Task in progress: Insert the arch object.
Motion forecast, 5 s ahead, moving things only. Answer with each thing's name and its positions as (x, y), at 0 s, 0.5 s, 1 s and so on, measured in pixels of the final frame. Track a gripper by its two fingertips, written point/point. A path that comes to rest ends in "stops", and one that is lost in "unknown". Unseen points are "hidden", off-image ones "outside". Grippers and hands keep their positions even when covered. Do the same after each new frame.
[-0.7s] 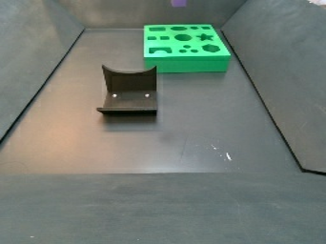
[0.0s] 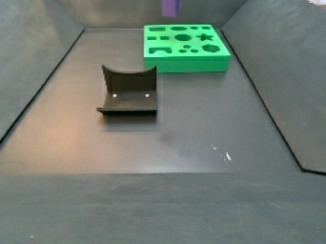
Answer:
purple arch peg: (171, 6) (165, 10) (158, 14) (156, 18) (159, 21) (160, 22) (160, 24) (160, 24) (158, 24) (157, 24) (161, 28)
robot gripper: outside outside outside outside outside outside outside (148, 5)/(165, 2) (147, 9)/(164, 5) (146, 14)/(163, 9) (150, 19)/(166, 14)

